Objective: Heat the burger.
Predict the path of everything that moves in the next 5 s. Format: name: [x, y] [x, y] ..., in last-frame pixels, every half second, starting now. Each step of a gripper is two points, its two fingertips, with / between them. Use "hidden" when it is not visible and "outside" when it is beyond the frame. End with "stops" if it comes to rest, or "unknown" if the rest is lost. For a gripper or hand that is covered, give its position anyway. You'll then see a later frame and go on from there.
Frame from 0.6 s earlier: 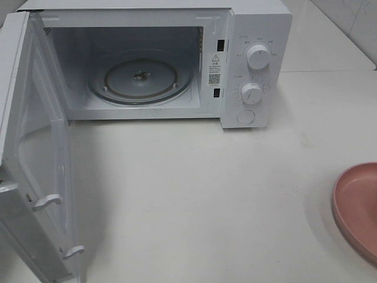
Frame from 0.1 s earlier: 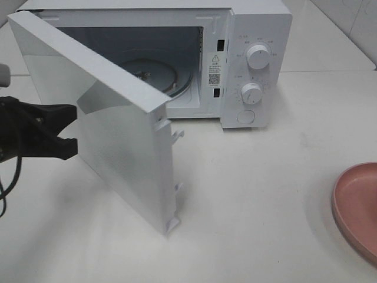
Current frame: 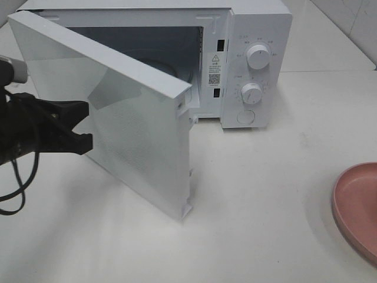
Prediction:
white microwave door: [106, 112] [116, 95] [127, 77] [127, 75] stops
black gripper: [92, 143]/[88, 109] [148, 112]/[133, 83] [203, 82]/[177, 57] [228, 80]/[202, 57] [235, 76]/[210, 55] [235, 75]/[208, 57] [229, 98]/[191, 83] [211, 177]/[154, 158] [144, 174]/[88, 155] [52, 116]/[0, 99] outside

